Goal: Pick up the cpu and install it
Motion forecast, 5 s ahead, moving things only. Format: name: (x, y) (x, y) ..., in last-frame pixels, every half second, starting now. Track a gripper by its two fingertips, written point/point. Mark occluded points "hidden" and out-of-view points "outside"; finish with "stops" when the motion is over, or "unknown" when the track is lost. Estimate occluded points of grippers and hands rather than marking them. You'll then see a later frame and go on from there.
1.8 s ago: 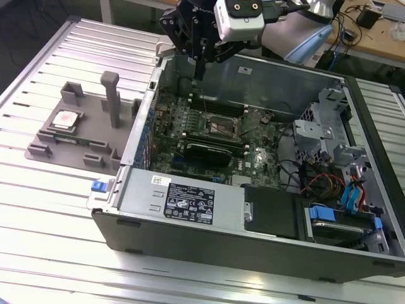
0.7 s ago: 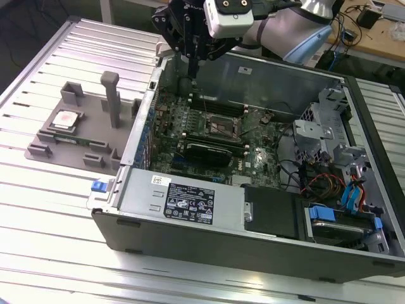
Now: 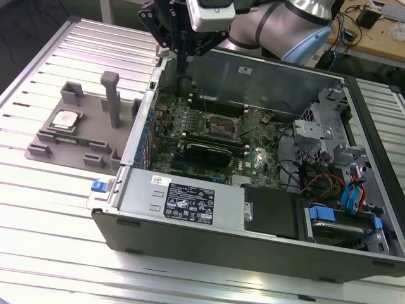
black two-finger gripper: (179, 73)/(183, 73) (174, 71)/(178, 72) (167, 69)/(170, 69) (158, 66)/(161, 67) (150, 64)/(154, 65) (138, 62)/(142, 62) (122, 58)/(126, 59) (109, 55)/(114, 56) (99, 53)/(103, 54) (91, 52)/(96, 53) (86, 52)/(89, 53)

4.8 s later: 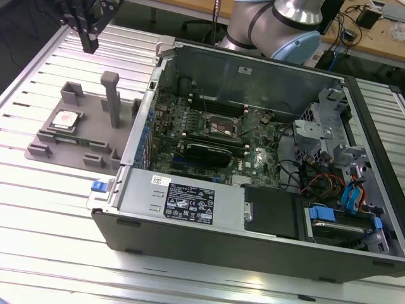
black two-finger gripper: (87, 52)/(91, 53) (82, 54)/(86, 54) (78, 56)/(81, 57) (74, 59)/(78, 60) (70, 62)/(74, 62) (67, 64)/(71, 65) (63, 67)/(67, 67) (60, 70)/(64, 70) (58, 73)/(63, 74) stops

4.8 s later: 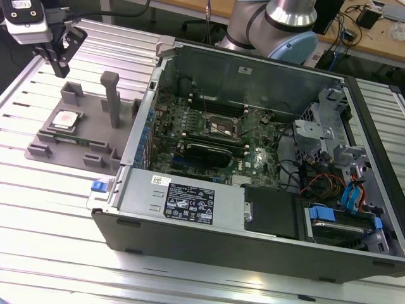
black two-finger gripper: (59, 76)/(63, 77) (59, 76)/(63, 77) (59, 76)/(63, 77) (58, 77)/(62, 78) (59, 79)/(62, 80) (59, 81)/(63, 82) (59, 83)/(63, 83) (59, 85)/(63, 85) (59, 87)/(63, 88) (59, 91)/(63, 91) (59, 94)/(63, 94)

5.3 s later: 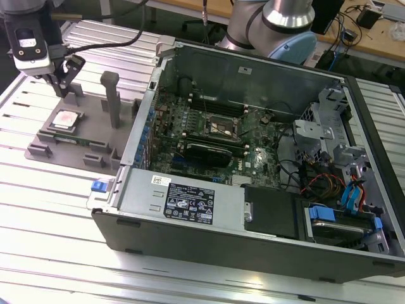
black two-finger gripper: (59, 96)/(63, 96) (59, 100)/(63, 100) (59, 104)/(63, 105) (58, 107)/(62, 108) (58, 110)/(62, 111) (59, 114)/(63, 115) (60, 117)/(64, 118) (61, 118)/(64, 119) (58, 118)/(68, 120) (56, 118)/(71, 121) (53, 117)/(75, 122)

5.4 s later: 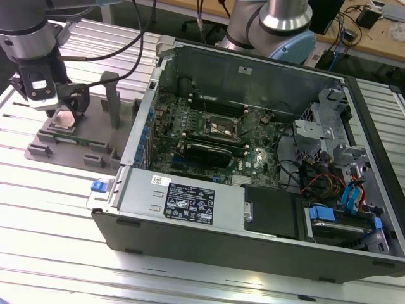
square silver CPU: (66, 119) (66, 119) (66, 119) (66, 119) (66, 119) (66, 119) (65, 119) (65, 118) (64, 117) (63, 114) (61, 109)
black two-finger gripper: (51, 117)/(78, 122) (52, 119)/(79, 124) (53, 120)/(79, 125) (52, 120)/(79, 125) (52, 120)/(78, 125) (52, 120)/(77, 125) (53, 120)/(77, 124) (53, 120)/(76, 124) (52, 118)/(75, 123) (51, 115)/(74, 119) (48, 109)/(72, 114)

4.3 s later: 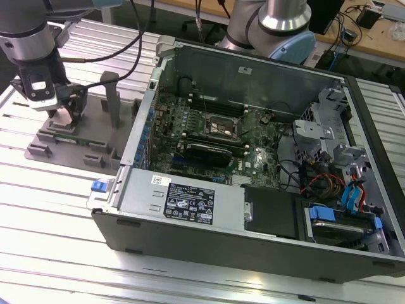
square silver CPU: (64, 117) (62, 111) (58, 102) (51, 88) (46, 75) (42, 64) (36, 55) (31, 42) (31, 40) (33, 41) (40, 42)
black two-finger gripper: (52, 117)/(75, 122) (49, 112)/(73, 116) (45, 102)/(69, 107) (38, 88)/(64, 92) (33, 76)/(60, 81) (28, 65)/(56, 70) (22, 55)/(52, 60) (16, 43)/(49, 48) (15, 41)/(49, 46) (18, 41)/(51, 46) (25, 43)/(58, 48)

